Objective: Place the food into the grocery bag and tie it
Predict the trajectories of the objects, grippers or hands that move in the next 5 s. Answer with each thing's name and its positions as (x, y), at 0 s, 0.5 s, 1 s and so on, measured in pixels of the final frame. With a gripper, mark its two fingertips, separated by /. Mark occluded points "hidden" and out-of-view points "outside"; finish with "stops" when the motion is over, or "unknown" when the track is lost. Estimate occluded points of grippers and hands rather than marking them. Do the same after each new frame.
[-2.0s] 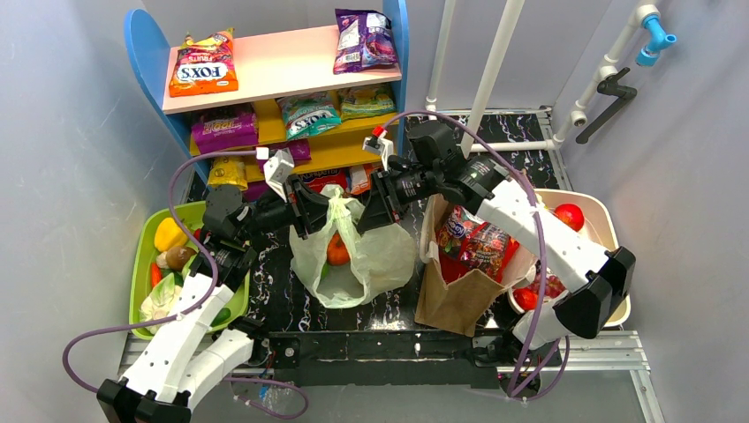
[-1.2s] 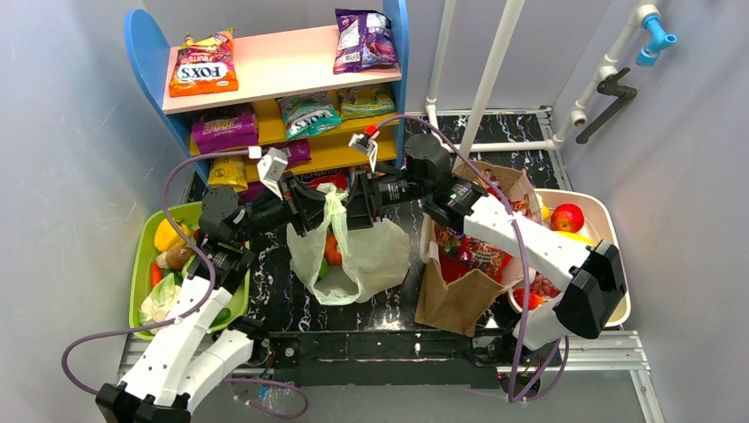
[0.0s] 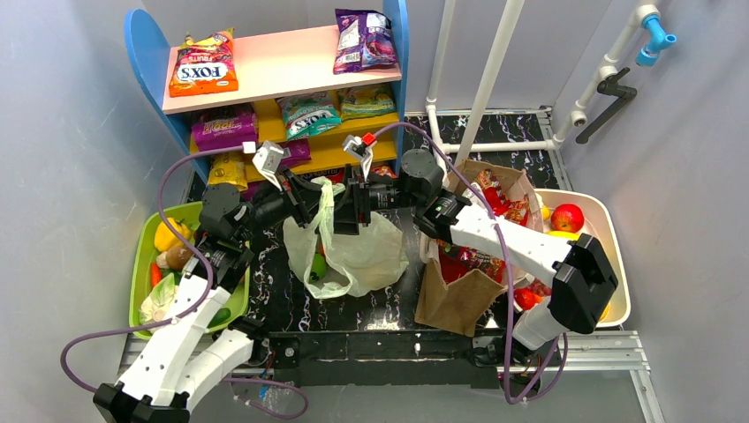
light green plastic bag: (344, 247) (339, 245) (331, 241) (330, 247) (332, 253) stops
robot's left gripper: (341, 190)/(342, 191) (341, 189)/(341, 190) (340, 184)/(341, 185) (331, 174)/(332, 175) (325, 173)/(326, 173) (324, 174)/(325, 174) (321, 175)/(322, 175) (318, 179)/(319, 179) (312, 192)/(313, 192) (309, 206)/(310, 207) (305, 222)/(306, 222)
robot's right gripper: (313, 229)/(313, 217) (312, 227)/(311, 215) (312, 221)/(310, 212) (315, 227)/(310, 212) (308, 227)/(309, 213) (307, 223)/(309, 208) (300, 213)/(304, 201) (299, 213)/(299, 211) (307, 215)/(307, 215) (321, 208)/(321, 208) (335, 196)/(335, 196)

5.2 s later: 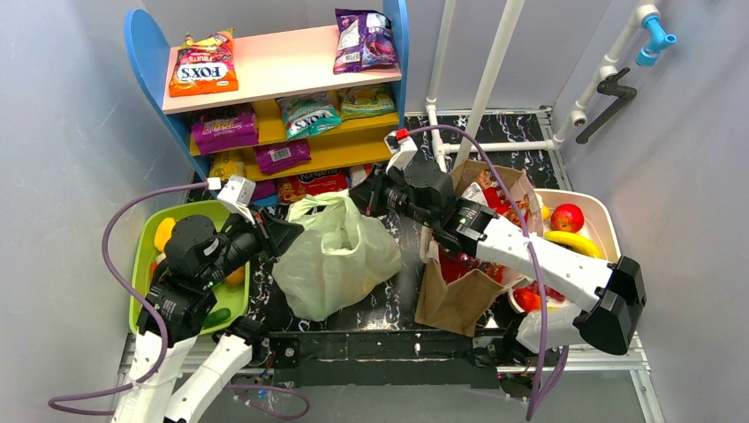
light green plastic bag: (335, 254) (336, 252) (334, 256) (333, 261) (335, 259) (335, 259) (336, 256) (340, 247) (346, 244) stops
robot's left gripper: (302, 224)/(303, 225) (292, 225)/(293, 225) (282, 231)/(291, 233) (289, 213)/(308, 223) (302, 233)/(313, 238) (307, 230)/(312, 232) (309, 224)/(310, 225) (307, 224)/(308, 225) (304, 248)/(305, 249) (297, 251)/(308, 256) (316, 231)/(327, 236)
robot's right gripper: (345, 192)/(345, 192) (370, 188)/(370, 188) (364, 190)/(364, 190) (352, 194)/(352, 194) (352, 192)/(352, 192) (352, 193)/(352, 193) (353, 192)/(353, 192) (370, 169)/(370, 169) (373, 182)/(373, 182) (395, 174)/(395, 174) (386, 178)/(386, 178)

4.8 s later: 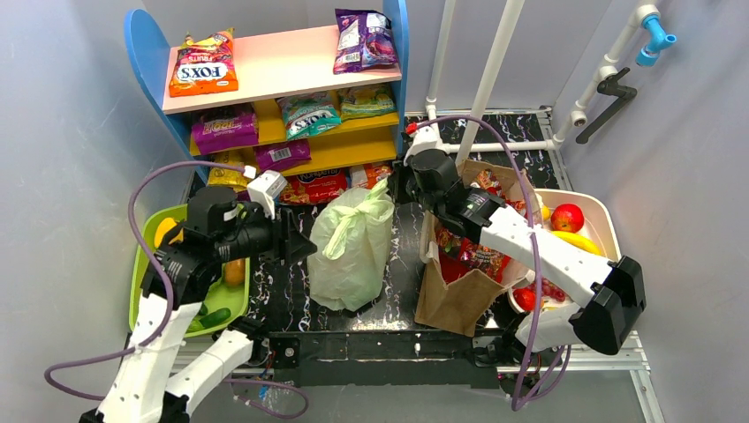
light green plastic bag: (350, 248) (349, 248) (349, 248) (352, 247) (356, 247) (355, 245) (355, 239) (365, 219) (369, 228) stops
robot's left gripper: (306, 241)/(317, 246) (325, 224)/(335, 228) (337, 223)/(345, 227) (338, 226)/(339, 226) (324, 254)/(325, 255) (308, 258)/(309, 259) (303, 254)/(304, 254) (297, 205)/(299, 205) (309, 240)/(311, 240) (299, 223)/(329, 237) (332, 203)/(357, 231)
robot's right gripper: (388, 179)/(388, 179) (384, 180)/(384, 180) (385, 182)/(385, 182) (391, 179)/(391, 179) (395, 185)/(395, 185) (392, 186)/(392, 186) (395, 179)/(395, 179) (413, 154)/(413, 154) (412, 190)/(412, 190) (403, 179)/(427, 174) (414, 179)/(444, 172)

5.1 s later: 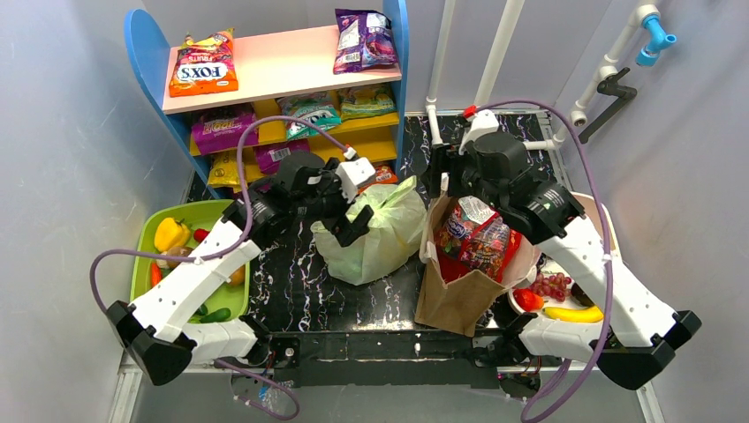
light green plastic bag: (370, 231) (370, 231) (371, 230) (371, 222) (367, 189) (391, 177) (429, 172) (470, 155) (485, 167) (491, 185) (477, 197)
robot's left gripper: (348, 198)/(369, 230) (363, 196)/(378, 230) (365, 198)/(375, 216) (367, 200)/(368, 202) (359, 164)/(361, 165) (366, 148)/(367, 150) (411, 126)/(412, 127) (464, 112)/(465, 113) (494, 131)/(495, 131) (515, 151)/(516, 151) (502, 170)/(503, 169)
robot's right gripper: (422, 176)/(453, 170) (428, 184)/(461, 179) (428, 184)/(461, 180) (428, 186)/(461, 181) (440, 173)/(476, 170) (497, 164)/(534, 174) (524, 167)/(559, 183) (573, 160)/(605, 184) (563, 163)/(597, 184) (543, 163)/(577, 183) (515, 165)/(550, 180)

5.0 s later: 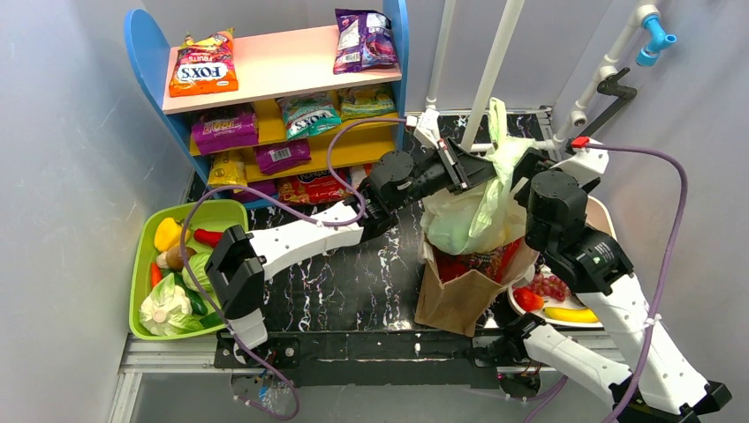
light green plastic bag: (477, 197) (462, 214) (463, 223) (460, 224) (465, 223) (470, 221) (474, 223) (470, 221) (427, 214) (389, 211) (381, 218)
brown paper bag with snacks: (474, 251) (468, 252) (467, 252) (470, 252) (471, 252) (472, 252) (473, 252) (466, 250) (420, 241) (378, 239) (376, 240)
robot's left gripper: (503, 169)/(503, 169) (476, 203)/(477, 202) (475, 226)/(477, 226) (447, 221)/(470, 225) (353, 207)/(373, 208) (400, 226)/(413, 227) (418, 229)/(432, 230) (429, 236)/(430, 236) (391, 230)/(393, 231) (346, 226)/(347, 227) (324, 226)/(350, 234)
robot's right gripper: (515, 165)/(550, 180) (484, 193)/(515, 200) (485, 211)/(513, 219) (478, 201)/(512, 206) (518, 203)/(554, 213) (535, 219)/(566, 234) (523, 230)/(549, 243) (527, 231)/(527, 231) (450, 210)/(450, 210) (410, 202)/(410, 202) (408, 208)/(410, 207)

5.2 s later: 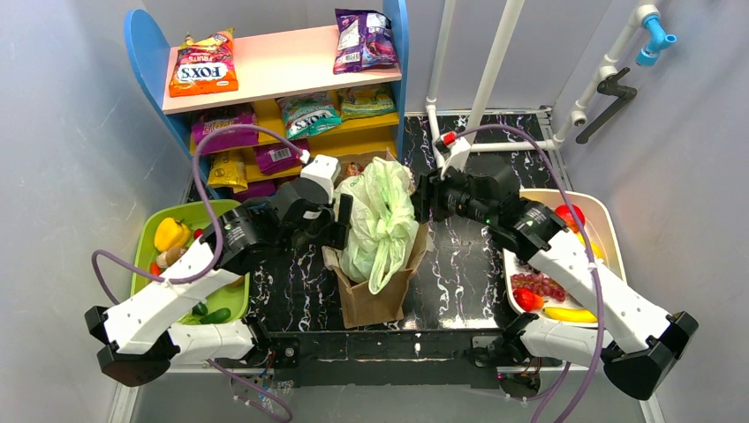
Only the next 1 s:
robot's left gripper: (319, 218)/(349, 227) (285, 196)/(328, 208) (254, 170)/(299, 174)
robot's right gripper: (400, 204)/(415, 197) (422, 187)/(444, 179) (443, 207)/(471, 197)

